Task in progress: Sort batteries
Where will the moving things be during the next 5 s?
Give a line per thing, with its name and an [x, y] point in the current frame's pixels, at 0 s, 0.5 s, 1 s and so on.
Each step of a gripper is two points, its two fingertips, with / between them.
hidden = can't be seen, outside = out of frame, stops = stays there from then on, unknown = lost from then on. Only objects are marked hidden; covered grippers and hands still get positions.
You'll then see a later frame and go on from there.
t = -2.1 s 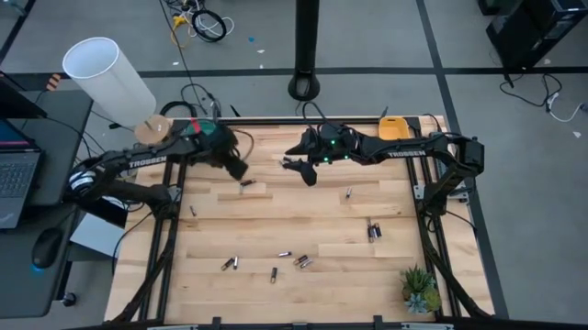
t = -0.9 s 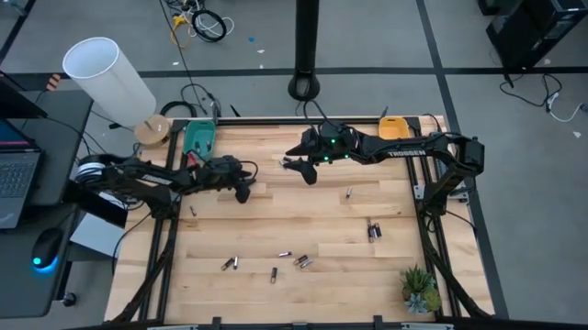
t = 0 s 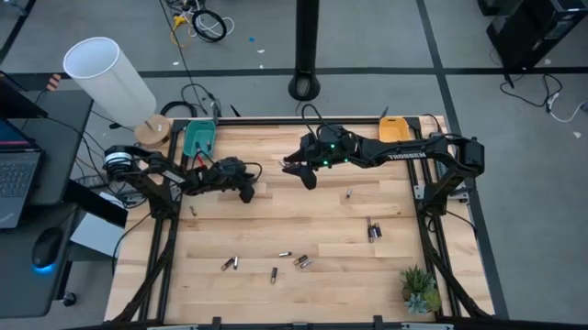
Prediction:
robot's left gripper: [255, 181]/[257, 183] [259, 179]/[260, 181] [267, 164]/[268, 165] [283, 148]/[283, 149] [292, 147]/[292, 149] [256, 124]/[258, 125] [203, 138]/[206, 138] [204, 141]/[214, 141] [254, 187]/[255, 194] [274, 224]/[273, 233] [279, 246]/[279, 254]
robot's right gripper: [283, 170]/[285, 161] [283, 170]/[284, 161] [290, 173]/[292, 163] [279, 178]/[281, 169] [278, 168]/[280, 160] [286, 173]/[288, 164] [285, 176]/[287, 167] [284, 179]/[286, 171] [301, 168]/[304, 160] [299, 174]/[304, 167] [310, 177]/[315, 169]

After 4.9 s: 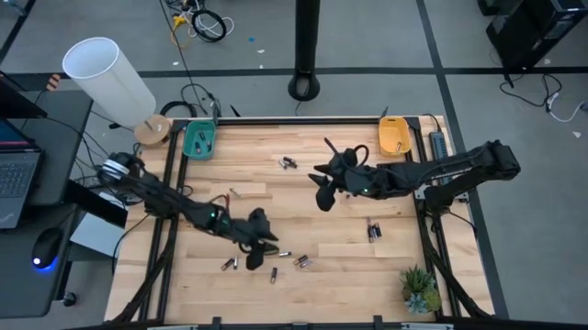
robot's left gripper: [279, 242]/[279, 251] [293, 247]/[294, 256] [292, 248]/[293, 257] [288, 252]/[288, 254] [293, 236]/[294, 238] [300, 188]/[301, 190] [308, 172]/[308, 174] stops
robot's right gripper: [310, 176]/[315, 168] [310, 185]/[314, 177] [310, 189]/[314, 180] [310, 189]/[314, 180] [310, 189]/[314, 180] [318, 198]/[321, 190] [301, 193]/[304, 186] [298, 183]/[299, 175] [297, 185]/[297, 177] [297, 180]/[297, 174] [297, 178]/[297, 177]

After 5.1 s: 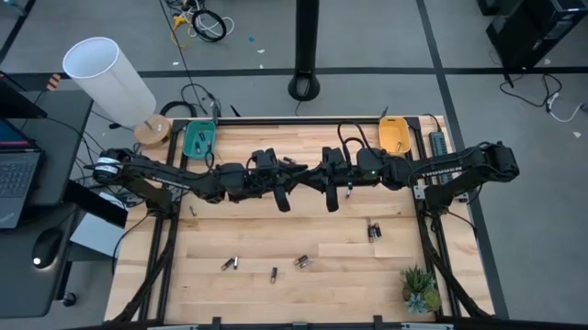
robot's left gripper: [308, 166]/[310, 171] [305, 160]/[310, 170] [304, 157]/[308, 168] [299, 150]/[306, 160] [296, 133]/[303, 141] [290, 113]/[296, 121] [290, 110]/[296, 118] [283, 121]/[288, 129] [283, 132]/[289, 140] [267, 141]/[272, 147] [256, 168]/[260, 174]
robot's right gripper: [297, 179]/[297, 178] [297, 179]/[297, 178] [304, 171]/[304, 170] [334, 143]/[335, 142] [382, 128]/[383, 128] [397, 130]/[398, 130] [394, 141]/[401, 137] [376, 150]/[384, 146] [350, 174]/[358, 170] [349, 189]/[356, 185] [348, 185]/[355, 182]

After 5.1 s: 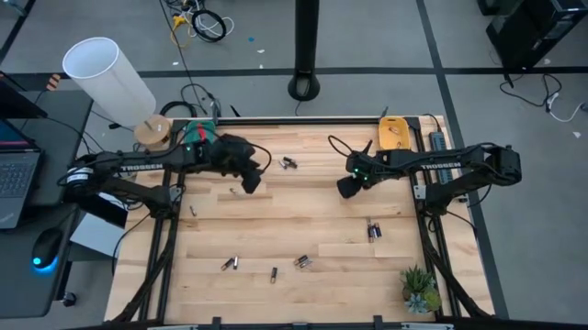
slim dark battery: [369, 222] [369, 222] [369, 222] [369, 222] hidden hidden hidden hidden hidden hidden [299, 150]
robot's left gripper: [261, 165]/[265, 171] [265, 161]/[269, 168] [265, 161]/[269, 168] [267, 150]/[271, 158] [266, 148]/[271, 156] [266, 149]/[270, 156] [265, 150]/[270, 157] [266, 149]/[270, 157] [275, 157]/[278, 164] [292, 147]/[294, 153] [304, 160]/[305, 167]
robot's right gripper: [347, 188]/[354, 185] [324, 151]/[331, 147] [334, 183]/[340, 178] [361, 224]/[367, 221] [364, 220]/[372, 217] [363, 222]/[371, 219] [362, 224]/[368, 221] [356, 217]/[356, 217] [324, 197]/[324, 196] [299, 150]/[299, 150] [298, 146]/[298, 145]

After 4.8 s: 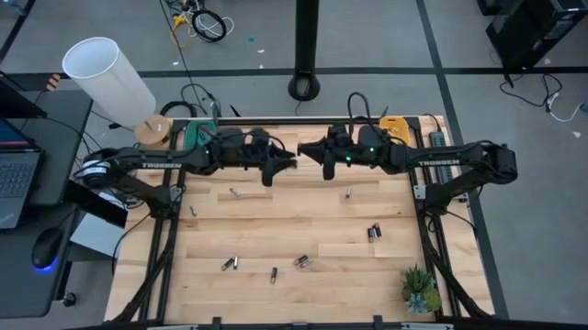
robot's left gripper: [296, 156]/[297, 162] [308, 155]/[310, 161] [307, 156]/[307, 158] [280, 139]/[280, 141] [300, 140]/[300, 142] [313, 159]/[313, 160] [315, 157]/[315, 158] [316, 152]/[316, 154] [313, 152]/[315, 159] [276, 153]/[281, 160] [260, 151]/[265, 158]
robot's right gripper: [299, 147]/[299, 147] [298, 151]/[298, 150] [298, 157]/[298, 154] [313, 150]/[315, 145] [307, 140]/[310, 135] [303, 145]/[306, 138] [302, 150]/[304, 143] [300, 151]/[301, 148] [302, 149]/[302, 149] [360, 134]/[362, 133] [387, 135]/[390, 135]

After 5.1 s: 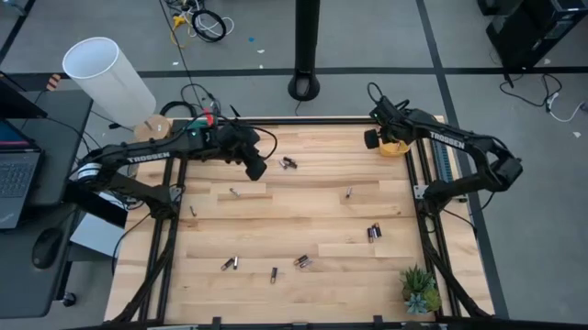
robot's left gripper: [259, 152]/[264, 158] [247, 163]/[251, 170] [237, 198]/[240, 205] [240, 190]/[241, 197] [237, 191]/[236, 198] [237, 193]/[235, 199] [245, 184]/[246, 189] [230, 192]/[235, 197] [223, 192]/[231, 199] [220, 194]/[227, 201] [226, 195]/[230, 201]
robot's right gripper: [387, 136]/[390, 135] [373, 136]/[381, 133] [309, 152]/[313, 145] [299, 178]/[301, 170] [297, 175]/[299, 167] stops

